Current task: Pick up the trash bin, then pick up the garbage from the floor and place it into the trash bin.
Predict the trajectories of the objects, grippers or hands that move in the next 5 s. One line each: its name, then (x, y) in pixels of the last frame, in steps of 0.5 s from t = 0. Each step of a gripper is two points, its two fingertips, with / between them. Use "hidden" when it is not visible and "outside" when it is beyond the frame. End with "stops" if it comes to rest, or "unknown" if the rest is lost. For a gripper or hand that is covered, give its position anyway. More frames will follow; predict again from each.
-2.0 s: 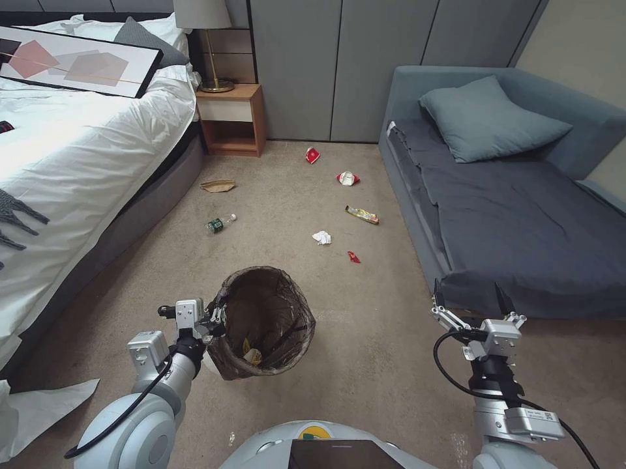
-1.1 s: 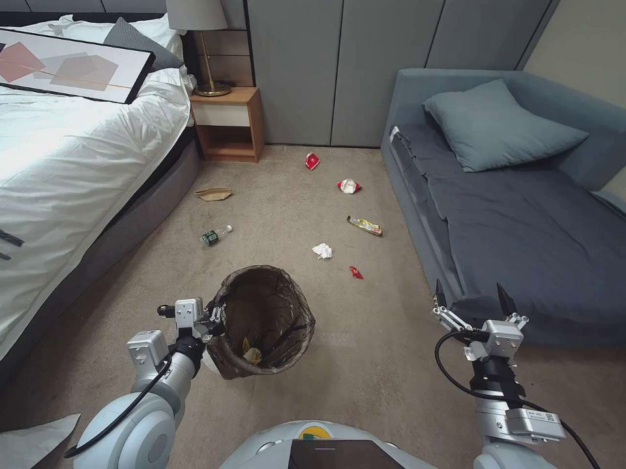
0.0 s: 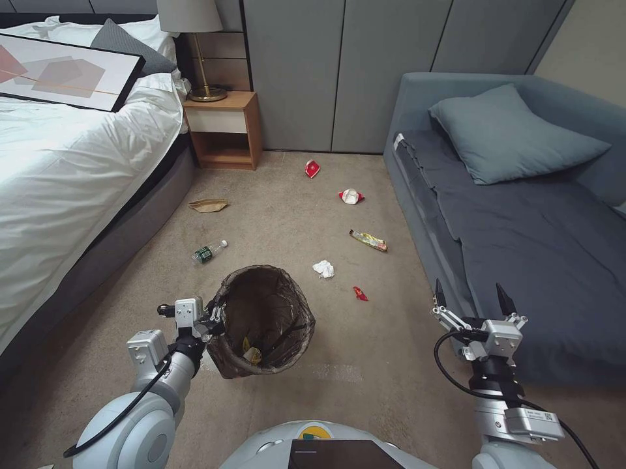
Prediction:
small red wrapper: (360, 294) (363, 305) (365, 317) (368, 328) (371, 343) (374, 358) (376, 367) stops
crumpled white tissue: (324, 269) (325, 278) (326, 288) (328, 298) (329, 310) (330, 322) (331, 329) stops
robot's left gripper: (225, 294)/(228, 294) (225, 294)/(228, 293) (224, 294)/(228, 293) (224, 293)/(227, 292) (223, 293)/(227, 292) (223, 292)/(227, 292) (222, 293)/(226, 293) (217, 295)/(221, 294) stops
robot's right gripper: (496, 287)/(439, 282) (495, 286)/(438, 281) (491, 284)/(435, 280) (492, 285)/(436, 280) (494, 285)/(437, 280) (494, 285)/(437, 280) (483, 284)/(430, 282) (445, 294)/(404, 298) (403, 323)/(372, 332) (401, 351)/(371, 358) (398, 362)/(367, 368)

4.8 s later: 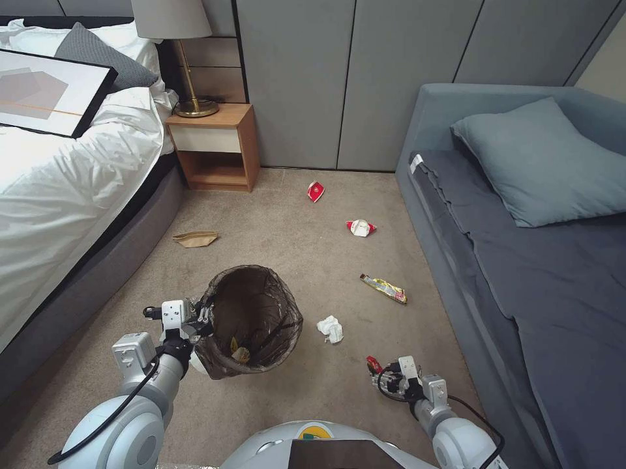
small red wrapper: (376, 367) (376, 367) (376, 367) (376, 367) (376, 367) (376, 367) (376, 367) (376, 366) (381, 363) (383, 351) (379, 303)
robot's right gripper: (400, 361)/(369, 366) (395, 364)/(364, 369) (393, 367)/(362, 372) (395, 367)/(364, 372) (393, 368)/(363, 374) (394, 368)/(364, 373) (390, 368)/(367, 372) (384, 369)/(373, 371) (381, 369)/(381, 369) (388, 349)/(387, 349) (385, 297)/(385, 297)

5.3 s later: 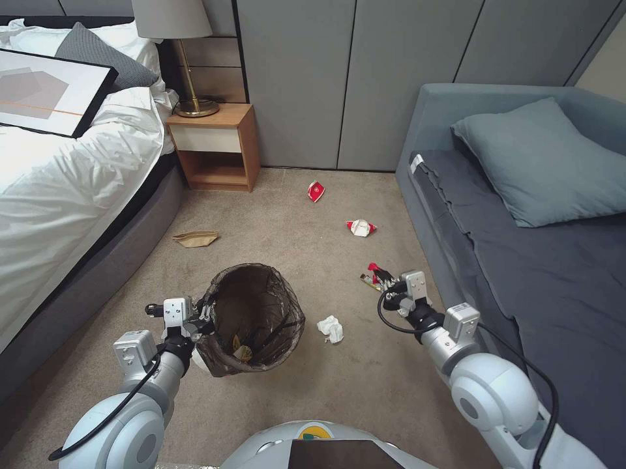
small red wrapper: (376, 274) (336, 277) (297, 280) (286, 291) (274, 301) (265, 317) (257, 336) (257, 334) (256, 336) stops
robot's right gripper: (374, 268)/(374, 268) (337, 258)/(337, 258) (300, 274)/(300, 274) (279, 294)/(278, 294) (270, 305)/(270, 305) (269, 297)/(261, 304) (279, 281)/(252, 305) (293, 267)/(259, 297) (368, 233)/(330, 250) (413, 246)/(373, 256) (398, 279)/(365, 289)

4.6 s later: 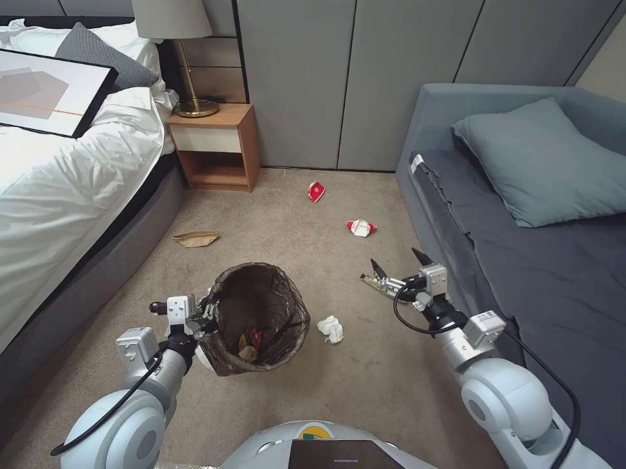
robot's right gripper: (412, 252)/(374, 262) (395, 284)/(364, 294) (381, 309)/(353, 319) (372, 317)/(345, 329) (362, 313)/(336, 325) (357, 318)/(331, 331) (354, 320)/(330, 334) (349, 319)/(324, 334) (347, 320)/(322, 335) (342, 319)/(317, 333) (340, 320)/(316, 334)

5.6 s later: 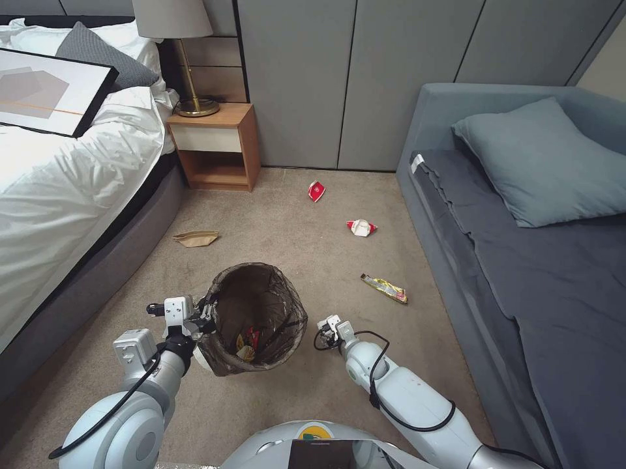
crumpled white tissue: (330, 328) (331, 327) (334, 324) (351, 304) (343, 279) (329, 255) (311, 242) (283, 277) (272, 296) (264, 315) (263, 335)
robot's right gripper: (338, 324)/(321, 334) (334, 328)/(330, 330) (336, 327)/(336, 328) (347, 313)/(347, 313) (373, 268)/(373, 268) (375, 222)/(375, 222) (320, 249)/(320, 249) (294, 284)/(294, 284) (284, 309)/(284, 309) (276, 311)/(271, 316) (279, 303)/(257, 325)

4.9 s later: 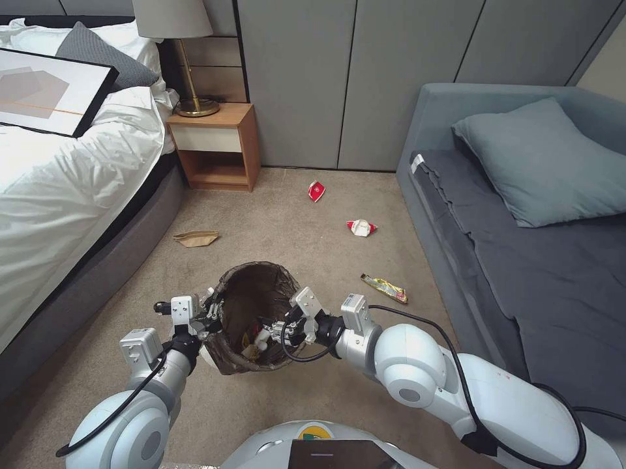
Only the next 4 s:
crumpled white tissue: (265, 336) (253, 330) (252, 328) (250, 327) (249, 324) stops
robot's right gripper: (277, 304)/(259, 323) (290, 284)/(258, 313) (350, 224)/(312, 246) (452, 233)/(403, 240) (485, 251)/(430, 251) (489, 251)/(433, 250) (488, 253)/(432, 252) (486, 255)/(430, 255) (481, 258)/(427, 257)

